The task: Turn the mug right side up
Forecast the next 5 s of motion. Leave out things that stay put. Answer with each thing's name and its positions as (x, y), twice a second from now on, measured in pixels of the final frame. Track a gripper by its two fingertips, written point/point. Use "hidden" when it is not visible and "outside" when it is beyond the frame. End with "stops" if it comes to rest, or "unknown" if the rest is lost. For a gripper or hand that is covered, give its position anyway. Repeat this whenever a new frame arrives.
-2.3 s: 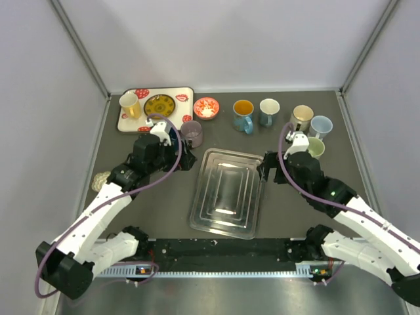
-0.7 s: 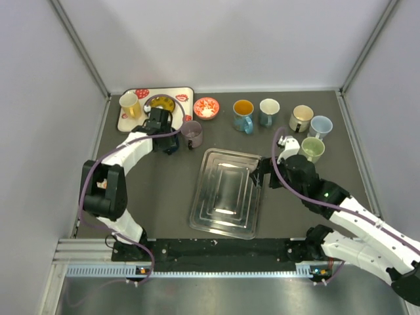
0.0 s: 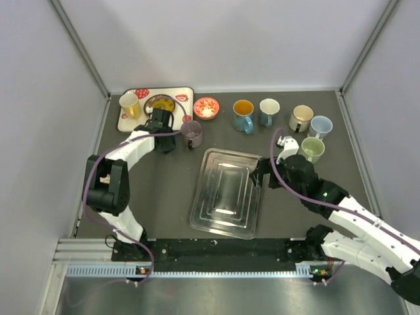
dark blue mug: (166, 139) (167, 134) (195, 138) (220, 146) (227, 148) (226, 144) (222, 142) (217, 141) (220, 147) (223, 152) (222, 154)
robot's left gripper: (164, 149)/(166, 149) (161, 152)/(163, 152) (194, 150)/(196, 150) (214, 163)/(214, 164) (221, 166)/(221, 167) (221, 164)/(221, 164) (219, 163)/(220, 163) (217, 162)/(217, 162) (213, 166)/(216, 169) (196, 167)/(203, 169) (186, 175)/(195, 174)
robot's right gripper: (251, 174)/(272, 170) (250, 175)/(270, 171) (232, 181)/(242, 177) (227, 177)/(229, 173) (223, 169)/(225, 166) (224, 165)/(224, 164) (221, 160)/(221, 160) (217, 156)/(217, 156) (222, 163)/(222, 163) (243, 171)/(243, 171) (247, 176)/(248, 175)

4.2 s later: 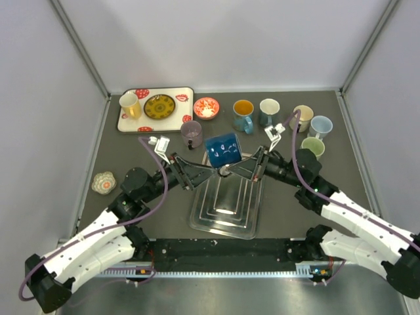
dark blue mug: (223, 151) (222, 153) (222, 155) (219, 156) (217, 158) stops
robot's left gripper: (212, 167)/(216, 169) (189, 169)/(197, 170) (183, 176)/(193, 176) (179, 178)/(189, 177) (178, 178)/(188, 178) (176, 180)/(187, 180) (174, 167)/(190, 165) (181, 146)/(194, 145) (182, 144)/(194, 144) (189, 142)/(191, 142) (183, 145)/(184, 146)
robot's right gripper: (228, 166)/(228, 166) (250, 174)/(251, 174) (238, 169)/(238, 169) (227, 163)/(228, 163) (225, 168)/(226, 168) (222, 170)/(230, 166) (234, 148)/(249, 143) (248, 169)/(263, 164) stops

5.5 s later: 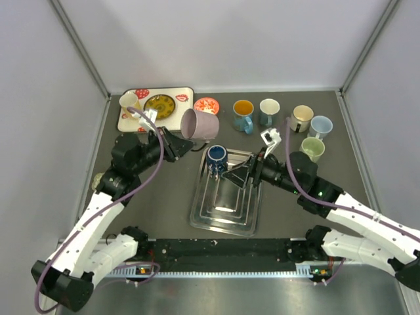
mauve mug: (200, 126) (215, 132) (217, 136) (215, 134) (210, 131) (211, 136) (228, 146) (244, 157) (250, 162) (245, 160) (241, 159)
robot's left gripper: (194, 142)/(195, 142) (207, 150)/(207, 150) (210, 156)/(210, 156) (209, 155)/(209, 155) (206, 151)/(206, 151) (206, 156)/(208, 158) (196, 149)/(198, 150) (187, 149)/(191, 149) (188, 159)/(192, 158) (189, 162)/(193, 161) (189, 165)/(194, 164)
robot's right gripper: (223, 173)/(232, 167) (225, 173)/(228, 167) (217, 162)/(220, 156) (212, 155)/(214, 152) (209, 151)/(209, 150) (210, 154)/(210, 154) (231, 161)/(231, 161) (250, 170)/(251, 170) (243, 173)/(243, 173) (240, 167)/(240, 167) (234, 167)/(234, 167)

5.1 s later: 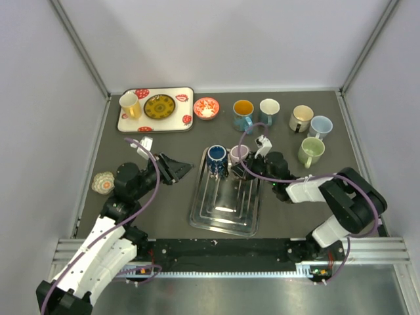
robot's left gripper: (189, 165)/(194, 164) (190, 167)/(194, 166) (190, 169)/(194, 168) (191, 171)/(195, 170) (184, 185)/(188, 183) (183, 188)/(186, 186) (183, 190)/(186, 189) (166, 173)/(181, 166) (170, 176)/(183, 171) (176, 175)/(186, 172) (180, 176)/(188, 173)
robot's right gripper: (233, 166)/(233, 166) (233, 165)/(233, 165) (239, 175)/(249, 176) (258, 168)/(262, 168) (269, 173)/(275, 174) (266, 177)/(270, 178) (261, 169)/(265, 169) (274, 153)/(293, 156) (298, 167)/(316, 172) (301, 163)/(314, 166) (304, 158)/(313, 161)

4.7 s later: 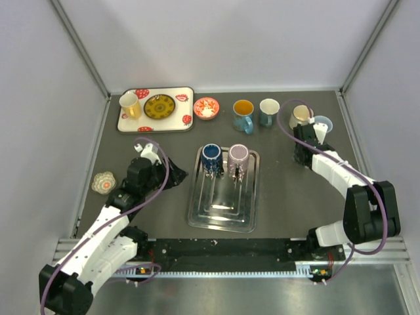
light green mug: hidden hidden (308, 156) (298, 155) (263, 147) (240, 145) (233, 145) (230, 141) (230, 140) (225, 146) (204, 165)
robot's left gripper: (178, 176)/(187, 173) (181, 177)/(189, 174) (181, 177)/(189, 175) (183, 178)/(191, 175) (209, 179)/(213, 180) (232, 180)/(234, 181) (236, 166)/(237, 169) (234, 156)/(235, 159) (234, 156)/(234, 157) (227, 162)/(228, 163) (201, 176)/(203, 177)
robot's right gripper: (302, 159)/(313, 162) (307, 158)/(312, 160) (309, 159)/(311, 160) (301, 166)/(302, 166) (267, 157)/(268, 157) (246, 160)/(247, 160) (242, 160)/(243, 160) (238, 156)/(238, 156) (237, 157)/(237, 156) (235, 164)/(239, 162) (249, 164)/(258, 162)

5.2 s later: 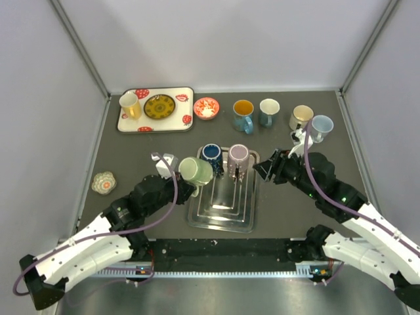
light green mug: (196, 173) (199, 183) (205, 179) (208, 178) stops
robot's left gripper: (193, 186)/(195, 187) (194, 196)/(196, 196) (202, 191)/(204, 191) (203, 188)/(207, 188) (188, 176)/(205, 178) (182, 177)/(199, 181) stops
robot's right gripper: (255, 165)/(264, 164) (260, 169)/(270, 169) (264, 169)/(274, 169) (266, 169)/(276, 169) (276, 156)/(292, 159) (265, 124)/(278, 125) (264, 123)/(277, 123) (263, 120)/(275, 119) (266, 118)/(272, 118) (269, 118)/(270, 118) (270, 120)/(272, 120)

